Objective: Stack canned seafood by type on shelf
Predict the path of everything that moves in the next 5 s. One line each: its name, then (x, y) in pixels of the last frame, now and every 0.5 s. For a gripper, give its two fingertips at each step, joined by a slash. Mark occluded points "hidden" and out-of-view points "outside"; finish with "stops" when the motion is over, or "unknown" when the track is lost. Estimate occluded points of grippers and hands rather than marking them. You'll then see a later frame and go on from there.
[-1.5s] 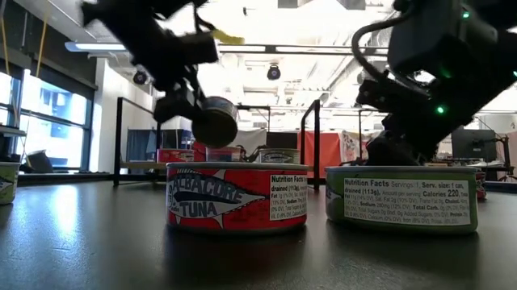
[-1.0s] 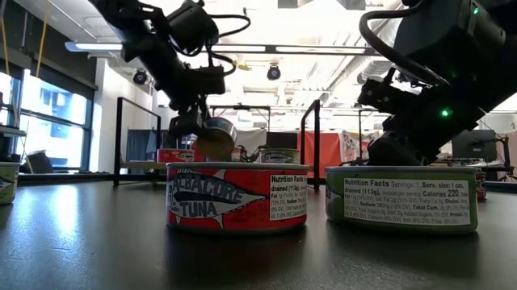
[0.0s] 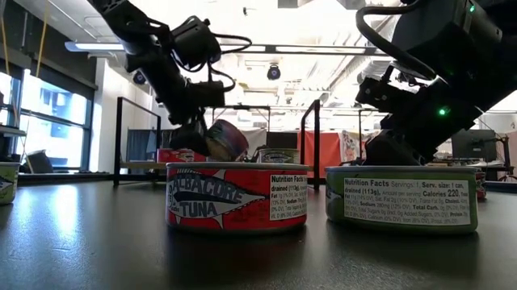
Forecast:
blue and pink seafood can: (226, 142) (227, 149) (228, 157) (229, 160) (231, 151) (232, 139) (227, 143) (226, 147) (227, 152) stops
left gripper: (208, 155)/(215, 135) (218, 147)/(220, 134) (227, 139)/(224, 133) (232, 144)/(231, 140) (227, 143)/(235, 139) (214, 131)/(233, 127) (210, 137)/(229, 132) (213, 137)/(230, 130) (213, 135)/(227, 126) (198, 135)/(210, 128) (182, 135)/(193, 131)
right gripper: (364, 177)/(380, 179) (354, 176)/(370, 179) (345, 175)/(359, 178) (340, 174)/(355, 178) (340, 174)/(355, 178) (340, 174)/(355, 178) (340, 174)/(355, 178) (340, 174)/(355, 178) (332, 171)/(344, 174) (311, 163)/(317, 162) (291, 155)/(290, 151)

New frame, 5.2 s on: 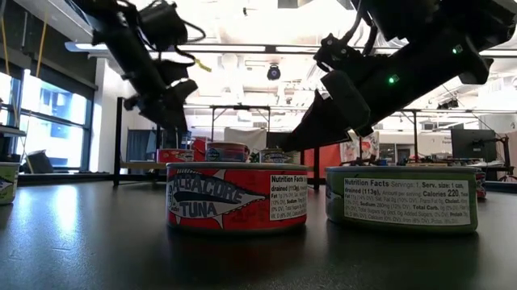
red seafood can: (462, 185) (462, 185) (462, 185) (462, 185) (418, 185) (344, 183) hidden hidden (199, 180) (199, 180) hidden
left gripper: (176, 135)/(187, 132) (172, 149)/(179, 146) (192, 127)/(197, 123) (218, 97)/(221, 92) (228, 86)/(230, 80) (227, 88)/(231, 80) (239, 97)/(242, 90) (258, 112)/(260, 106) (225, 110)/(229, 106) (205, 153)/(213, 147) (205, 166)/(212, 161)
right gripper: (283, 152)/(279, 147) (285, 155)/(282, 149) (339, 145)/(335, 138) (407, 131)/(402, 123) (396, 123)/(391, 116) (333, 119)/(329, 114) (309, 140)/(305, 135) (311, 177)/(307, 172) (278, 164)/(273, 157) (271, 161)/(265, 153) (274, 162)/(268, 154)

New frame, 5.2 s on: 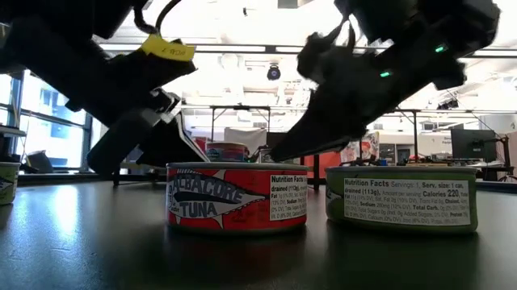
red seafood can: hidden (209, 153) (212, 153) (215, 152) (215, 154) (215, 155) (203, 150) (184, 141) (166, 137) (161, 148) (161, 153)
left gripper: (206, 167)/(212, 162) (219, 135)/(224, 128) (226, 123)/(231, 116) (234, 110)/(238, 103) (237, 117)/(241, 107) (241, 140)/(245, 128) (226, 147)/(231, 136) (197, 142)/(201, 128) (171, 141)/(176, 124) (168, 153)/(174, 136) (179, 151)/(184, 139)
right gripper: (275, 162)/(270, 155) (264, 136)/(259, 129) (257, 146)/(253, 135) (249, 155)/(247, 141) (246, 159)/(244, 144) (246, 159)/(243, 145) (245, 157)/(243, 145) (245, 153)/(242, 144) stops

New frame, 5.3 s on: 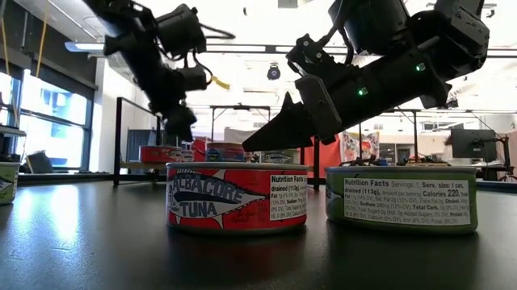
green seafood can: (402, 200) (402, 200) (402, 200) (402, 200) (402, 200) (402, 200) (402, 200) (402, 200) (402, 200) (313, 188) (295, 185)
left gripper: (188, 143)/(192, 135) (170, 152)/(175, 148) (190, 138)/(194, 133) (210, 122)/(215, 117) (258, 130)/(265, 124) (268, 130)/(274, 124) (274, 130)/(279, 123) outside outside outside (226, 121)/(231, 115)
right gripper: (246, 151)/(242, 144) (246, 151)/(242, 144) (275, 122)/(271, 114) (307, 89)/(303, 82) (431, 33)/(426, 27) outside outside (515, 107)/(466, 86) (426, 156)/(383, 126) (320, 134)/(309, 124) (313, 165)/(308, 159)

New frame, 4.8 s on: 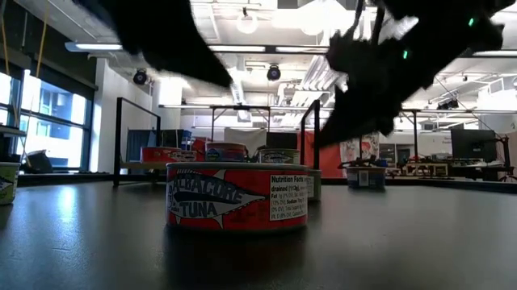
green seafood can: (295, 185) hidden hidden hidden hidden hidden hidden hidden (228, 171) (226, 171) (217, 175)
left gripper: (227, 89)/(232, 81) (224, 168)/(229, 164) (200, 154)/(205, 147) (199, 176)/(206, 172) (224, 175)/(231, 170) (235, 167)/(241, 162) (228, 157)/(234, 151) (249, 169)/(255, 164) (250, 164)/(256, 157) (247, 140)/(252, 131) (223, 123)/(227, 114)
right gripper: (318, 149)/(313, 143) (305, 190)/(299, 183) (303, 187)/(298, 179) (304, 191)/(298, 184) (300, 190)/(294, 183) (297, 189)/(292, 181) (300, 190)/(294, 182) (292, 173)/(287, 166) (289, 138)/(282, 131) (273, 143)/(264, 127) (255, 164)/(246, 147)

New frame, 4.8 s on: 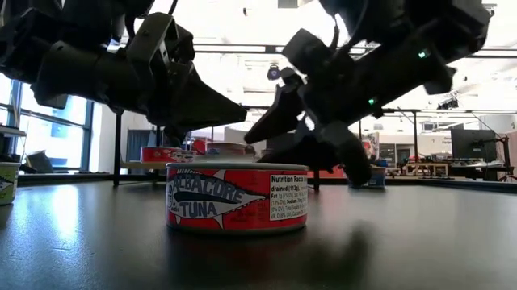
green seafood can: (225, 172) (206, 179) hidden (204, 150) (194, 166) (192, 180) (194, 182) (193, 182) (192, 182) (204, 152) (205, 152)
left gripper: (243, 121)/(247, 111) (193, 126)/(197, 119) (164, 162)/(169, 155) (185, 128)/(190, 120) (190, 141)/(197, 132) (191, 161)/(198, 154) (190, 167)/(197, 160) (188, 167)/(195, 161) (186, 168)/(193, 163) (208, 126)/(213, 118) (215, 122)/(220, 114)
right gripper: (257, 164)/(246, 140) (253, 166)/(248, 157) (249, 173)/(244, 168) (251, 174)/(246, 168) (245, 173)/(240, 167) (243, 172)/(238, 167) (244, 170)/(240, 162) (246, 165)/(241, 153) (248, 160)/(242, 145) (229, 151)/(221, 124) (215, 155)/(225, 131)

